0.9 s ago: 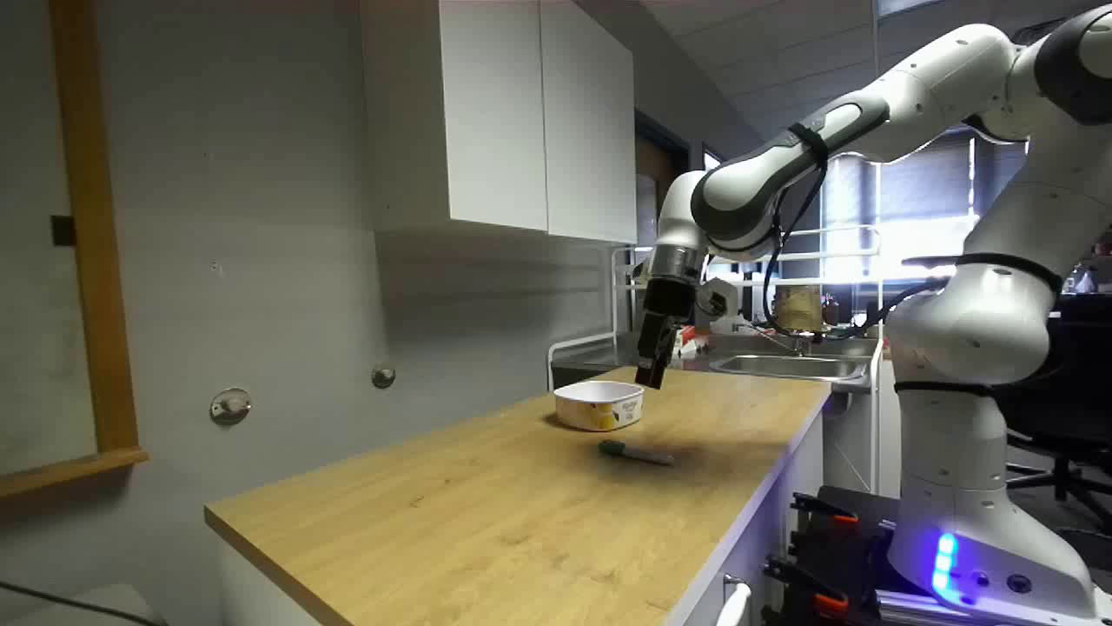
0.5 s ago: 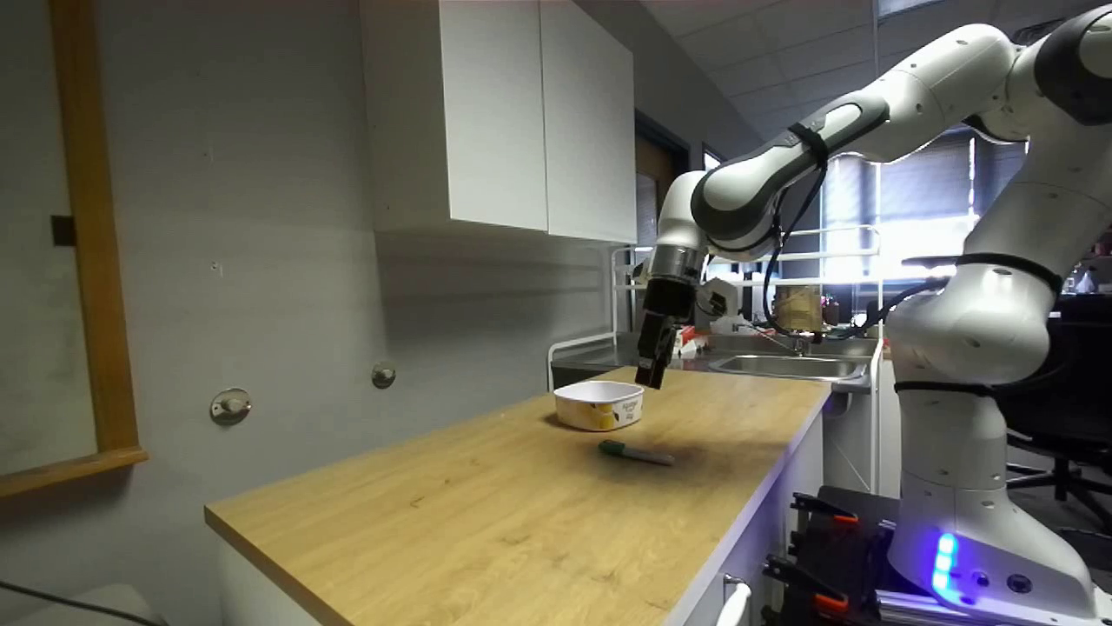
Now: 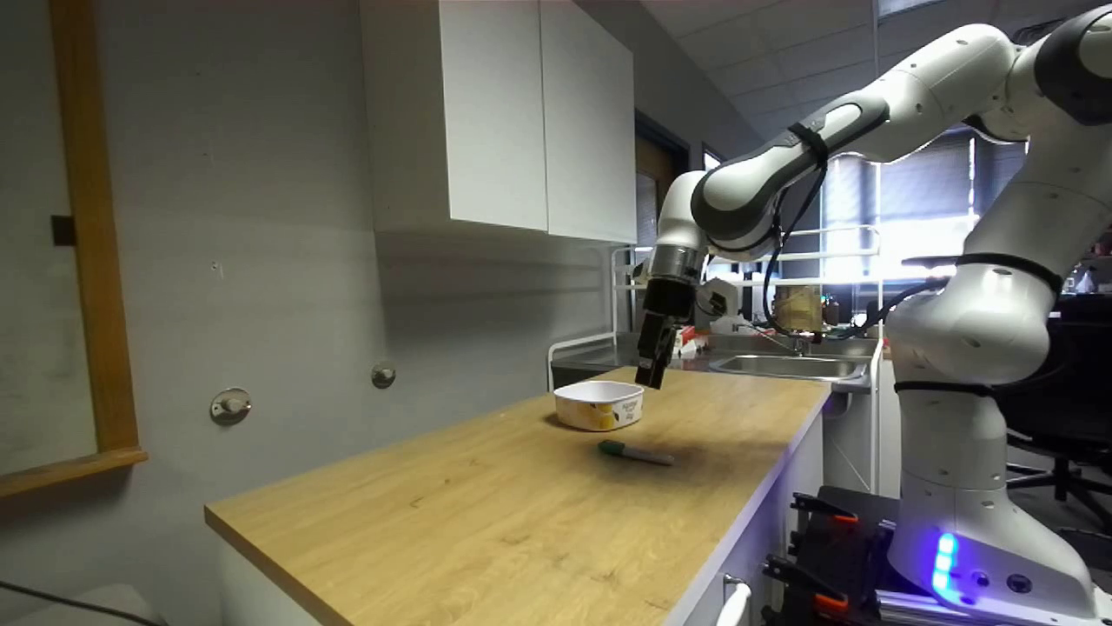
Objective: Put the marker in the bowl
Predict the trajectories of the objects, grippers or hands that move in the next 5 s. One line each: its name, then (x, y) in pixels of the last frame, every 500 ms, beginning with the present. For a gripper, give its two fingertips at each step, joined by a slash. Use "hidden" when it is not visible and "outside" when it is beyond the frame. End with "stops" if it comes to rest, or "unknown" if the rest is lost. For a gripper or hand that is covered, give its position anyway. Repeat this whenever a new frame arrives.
green-capped marker: (636, 454) (636, 454) (636, 454) (636, 454) (636, 454) (636, 454) (636, 454) (638, 451) (638, 445) (626, 416) (614, 387)
gripper: (652, 386)/(642, 384) (653, 387)/(642, 385) (660, 407)/(647, 407) (667, 432)/(655, 439) (667, 438)/(654, 450) (645, 437)/(631, 451) (642, 443)/(628, 458) (634, 446)/(628, 452) (633, 448)/(629, 451) (621, 437)/(618, 440) (605, 394)/(602, 397)

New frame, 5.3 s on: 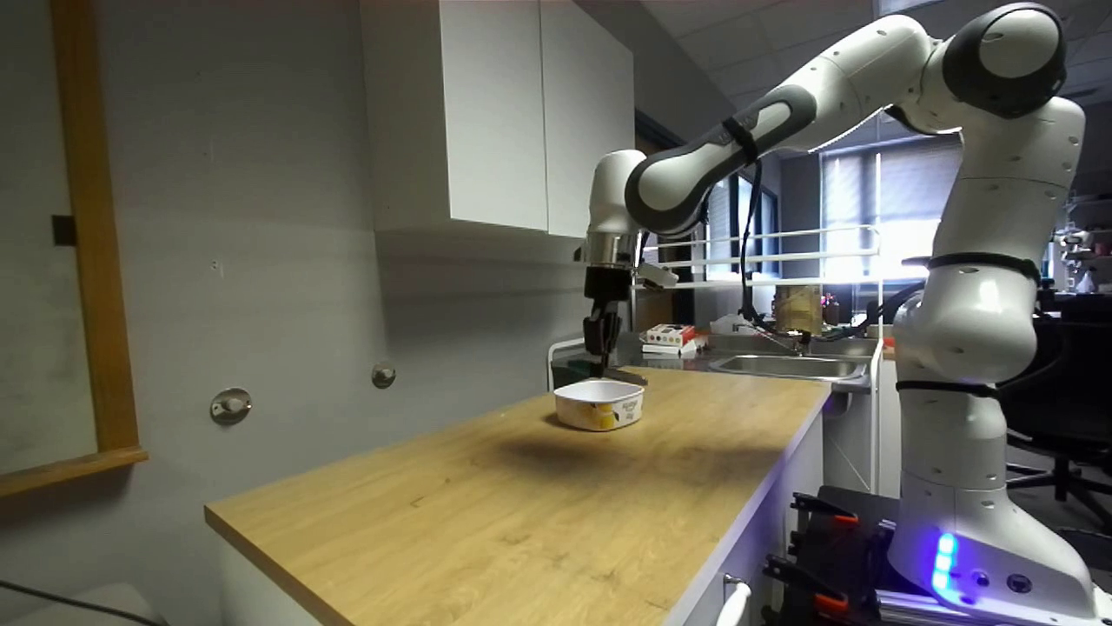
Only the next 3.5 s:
green-capped marker: (608, 372) (594, 345) (583, 324) (587, 344) (591, 363) (597, 390) hidden hidden
gripper: (600, 373)/(596, 375) (586, 335)/(581, 336) (577, 324)/(573, 324) (577, 341)/(572, 341) (589, 365)/(584, 366) (601, 383)/(596, 384) stops

